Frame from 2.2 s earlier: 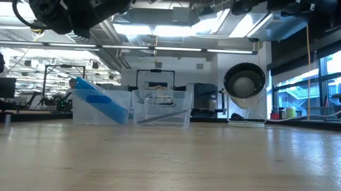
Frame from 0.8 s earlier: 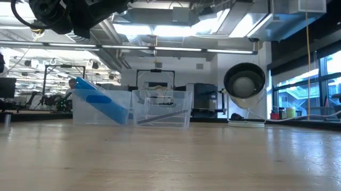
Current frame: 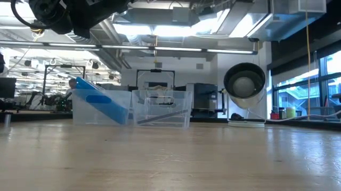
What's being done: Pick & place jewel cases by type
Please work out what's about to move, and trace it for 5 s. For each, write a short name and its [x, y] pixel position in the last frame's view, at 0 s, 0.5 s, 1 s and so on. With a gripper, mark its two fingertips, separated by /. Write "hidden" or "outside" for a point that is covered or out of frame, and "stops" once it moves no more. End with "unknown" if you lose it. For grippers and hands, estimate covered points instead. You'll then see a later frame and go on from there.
clear jewel case with black tray: hidden hidden hidden hidden hidden [173, 42] [174, 56] [177, 80] [177, 91] [177, 99] [177, 102]
robot's left gripper: outside outside outside outside [140, 20]/[133, 20] [119, 34]/[108, 31] [116, 37]/[103, 32] [115, 40]/[102, 35] [114, 44]/[101, 39] stops
robot's right gripper: outside outside outside outside outside [190, 28]/[191, 28] [205, 56]/[205, 54] [206, 64]/[205, 62] [198, 74]/[196, 70] [202, 77]/[197, 72] [191, 64]/[187, 57]

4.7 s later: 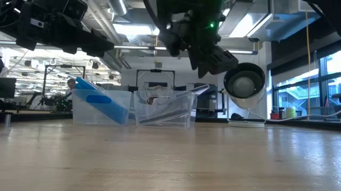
clear jewel case with black tray: [177, 102] [177, 102] [177, 102] [177, 102] [177, 102] [177, 102] [178, 102] [174, 100] [167, 99] [160, 98] [159, 103]
robot's left gripper: [113, 46]/[100, 41] [113, 46]/[100, 40] [106, 45]/[89, 39] [102, 45]/[84, 37] [103, 46]/[85, 38] [103, 46]/[85, 38] [102, 48]/[84, 40] stops
robot's right gripper: [201, 77]/[195, 70] [190, 42]/[189, 41] [187, 24]/[188, 30] [191, 46]/[195, 52] [194, 65]/[199, 71] [199, 78]/[204, 82] [200, 85]/[206, 89] [197, 79]/[203, 85] [184, 75]/[190, 81] [181, 77]/[185, 83] [175, 73]/[177, 73]

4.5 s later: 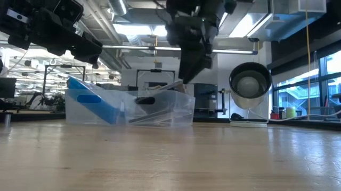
clear jewel case with black tray: [160, 98] [159, 103] [159, 108] [158, 110] stops
robot's left gripper: [101, 50]/[84, 42] [101, 50]/[83, 42] [98, 41]/[79, 29] [43, 47]/[16, 30] outside outside outside outside outside [1, 134]/[1, 134] [100, 142]/[99, 142]
robot's right gripper: [181, 77]/[185, 83] [175, 73]/[177, 73] [143, 67]/[146, 70] [145, 75]/[146, 75] [149, 85]/[150, 84] [149, 85]/[150, 84] [150, 86]/[151, 86] [154, 91]/[154, 90] [154, 92]/[155, 90] [163, 102]/[163, 99] [180, 115]/[178, 112]

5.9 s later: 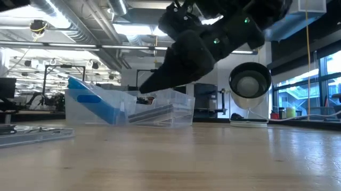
clear jewel case with black tray: [19, 135] [19, 135] [19, 135] [19, 135] [23, 135] [31, 135] [35, 136] [42, 138] [48, 138] [49, 137] [51, 137]
robot's left gripper: outside outside outside outside outside outside outside outside [24, 131]/outside [26, 130]/[5, 143] [36, 133]/[16, 145]
robot's right gripper: [141, 90]/[143, 90] [127, 99]/[128, 98] [122, 91]/[124, 90] [123, 92]/[124, 91] [126, 103]/[128, 101] [108, 128]/[110, 123] [101, 142]/[103, 138] [128, 166]/[126, 160] [141, 174]/[137, 164] [142, 175]/[139, 166] [145, 177]/[142, 167]

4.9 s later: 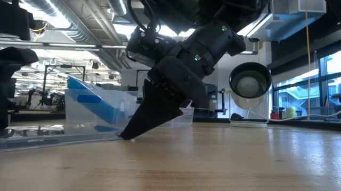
clear jewel case with black tray: [50, 137] [53, 137] [72, 115] [92, 93] [108, 84] [108, 84] [113, 85] [108, 85] [107, 85] [103, 85] [100, 85]
robot's left gripper: [34, 133]/[13, 146] [48, 126]/[27, 138] [88, 48]/[78, 46] [109, 51]/[105, 50] [109, 52]/[103, 52] [112, 52]/[106, 52] [116, 51]/[111, 52] [112, 45]/[107, 43] [116, 47]/[111, 45] [114, 28]/[109, 26] [111, 32]/[107, 31]
robot's right gripper: [143, 176]/[141, 167] [147, 178]/[144, 168] [148, 173]/[144, 163] [147, 172]/[143, 162] [145, 168]/[143, 158] [143, 161]/[145, 153] [144, 161]/[147, 154] [144, 160]/[147, 154] [144, 158]/[147, 154] stops

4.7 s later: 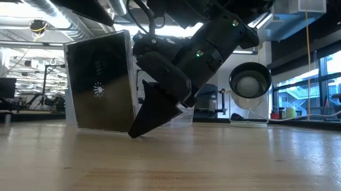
clear jewel case with black tray: [101, 85] [99, 85] [103, 85] [113, 83] [120, 69] [139, 50] [155, 20] [159, 19] [161, 20] [163, 22] [164, 23]
robot's left gripper: [114, 25]/[110, 22] [112, 35]/[108, 34] [103, 47]/[100, 46] [89, 37]/[87, 35] [86, 40]/[84, 39] [77, 46]/[77, 46] [81, 45]/[80, 44] [95, 66]/[92, 66] [106, 71]/[102, 73] [111, 38]/[108, 45] [127, 27]/[125, 36]
robot's right gripper: [144, 157]/[147, 154] [144, 155]/[147, 153] [149, 144]/[151, 142] [152, 132]/[153, 130] [154, 110]/[155, 110] [174, 85]/[175, 85] [193, 49]/[192, 45] [200, 26]/[199, 22] [200, 28]/[199, 24] [200, 28]/[199, 24] [199, 31]/[197, 27]

